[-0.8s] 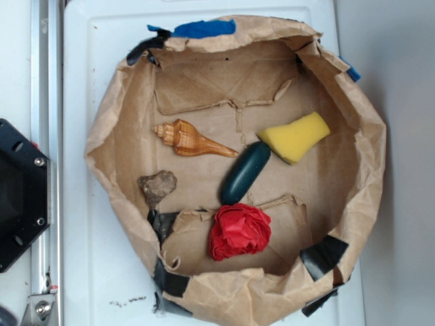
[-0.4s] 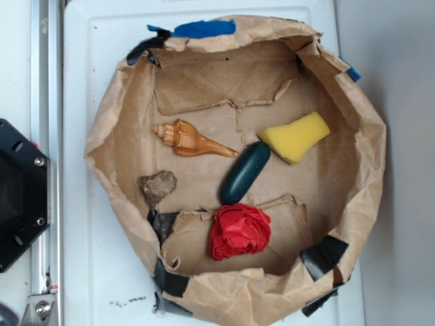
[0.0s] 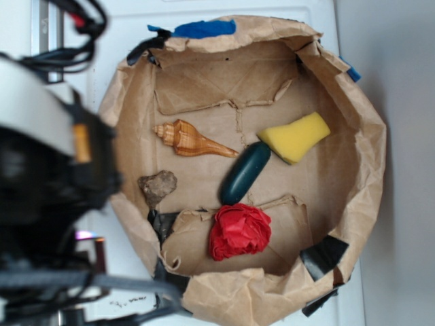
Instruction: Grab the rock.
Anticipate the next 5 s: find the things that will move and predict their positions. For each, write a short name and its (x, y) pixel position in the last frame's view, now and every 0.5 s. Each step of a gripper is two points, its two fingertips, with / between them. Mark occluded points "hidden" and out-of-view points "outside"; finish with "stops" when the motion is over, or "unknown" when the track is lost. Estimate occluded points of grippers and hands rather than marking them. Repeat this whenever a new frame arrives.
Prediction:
robot's right gripper: (69, 147)/(80, 258) (148, 141)/(191, 225) (152, 157)/(185, 238) (172, 148)/(206, 215) (181, 164)/(211, 224) (160, 194)/(185, 255) (159, 196)/(182, 256) (159, 196)/(182, 256) (169, 187)/(186, 248) (148, 160)/(157, 224) (144, 150)/(152, 214)

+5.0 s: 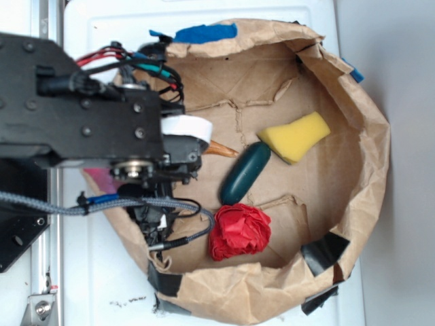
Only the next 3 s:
red crumpled paper: (239, 231) (238, 231) (239, 231) (243, 228) (249, 225) (254, 223) (251, 225)
robot's right gripper: (144, 150)/(152, 214) (158, 160)/(170, 220) (172, 170)/(182, 226) (175, 181)/(182, 222) (175, 182)/(185, 225) (221, 152)/(241, 203) (239, 131)/(262, 183)

